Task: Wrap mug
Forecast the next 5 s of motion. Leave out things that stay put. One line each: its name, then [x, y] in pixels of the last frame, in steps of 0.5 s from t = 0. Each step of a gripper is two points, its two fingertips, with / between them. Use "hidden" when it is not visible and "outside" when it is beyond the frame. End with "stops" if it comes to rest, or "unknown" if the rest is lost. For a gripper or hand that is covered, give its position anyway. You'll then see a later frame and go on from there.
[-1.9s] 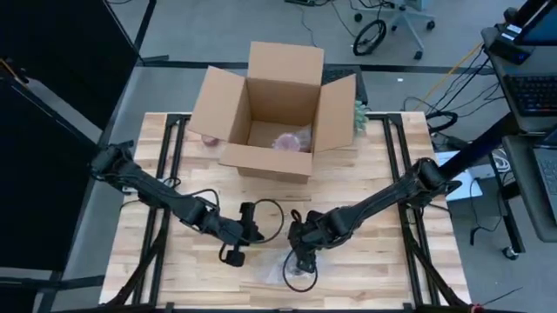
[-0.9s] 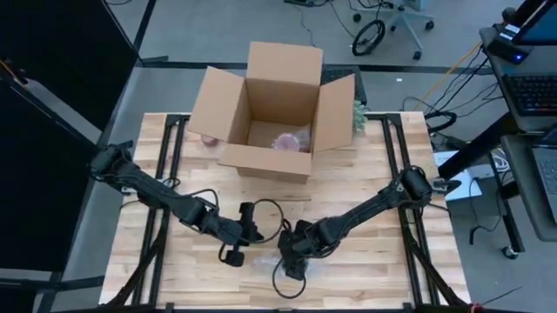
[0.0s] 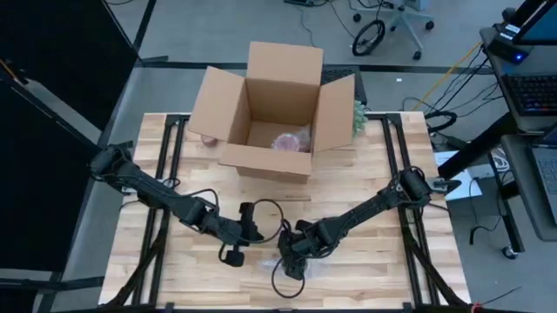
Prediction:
bubble-wrapped orange mug: [292, 265] [293, 265] [293, 265] [293, 265] [293, 256] [293, 218] [294, 162] [280, 84] [271, 126] [271, 137] [271, 148]
left gripper: [264, 239]/[265, 237] [264, 239]/[265, 237] [264, 239]/[265, 237] [264, 239]/[265, 237] [262, 241]/[263, 238] [252, 248]/[253, 245] [245, 249]/[246, 246] [252, 228]/[253, 226] [256, 214]/[257, 211] stops
right gripper: [292, 265]/[290, 256] [296, 267]/[292, 251] [295, 268]/[290, 250] [292, 267]/[289, 253] [293, 255]/[291, 248] [297, 215]/[296, 208] [301, 163]/[303, 155] [284, 90]/[287, 83] [277, 128]/[278, 121] [275, 138]/[276, 131] [274, 148]/[274, 141]

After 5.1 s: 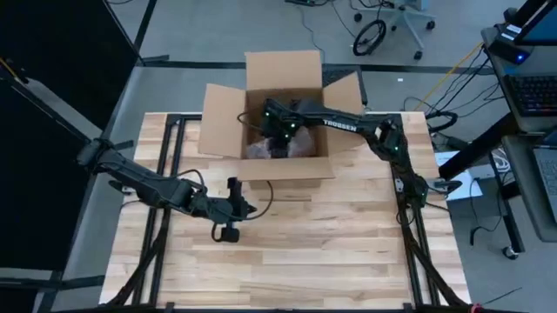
left gripper: [257, 210]/[257, 208] [257, 210]/[257, 208] [257, 211]/[257, 208] [256, 211]/[256, 208] [256, 211]/[256, 209] [251, 211]/[252, 208] [244, 210]/[245, 207] [235, 214]/[236, 212] [231, 203]/[232, 201] [229, 193]/[229, 191] [224, 192]/[224, 189]
right gripper: [274, 150]/[274, 143] [274, 157]/[274, 149] [276, 156]/[276, 146] [282, 145]/[282, 138] [288, 134]/[289, 130] [303, 147]/[304, 143] [326, 176]/[326, 171] [332, 197]/[332, 193] [331, 198]/[330, 196] [335, 192]/[335, 189] [341, 185]/[341, 183]

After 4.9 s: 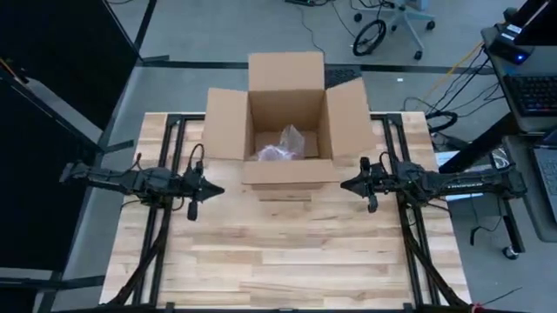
right gripper: [340, 186]/[340, 183] [343, 183]/[343, 180] [345, 180]/[345, 177] [345, 179]/[345, 176] [345, 179]/[345, 177] [345, 181]/[345, 179] [349, 189]/[349, 186] [352, 193]/[352, 190] stops

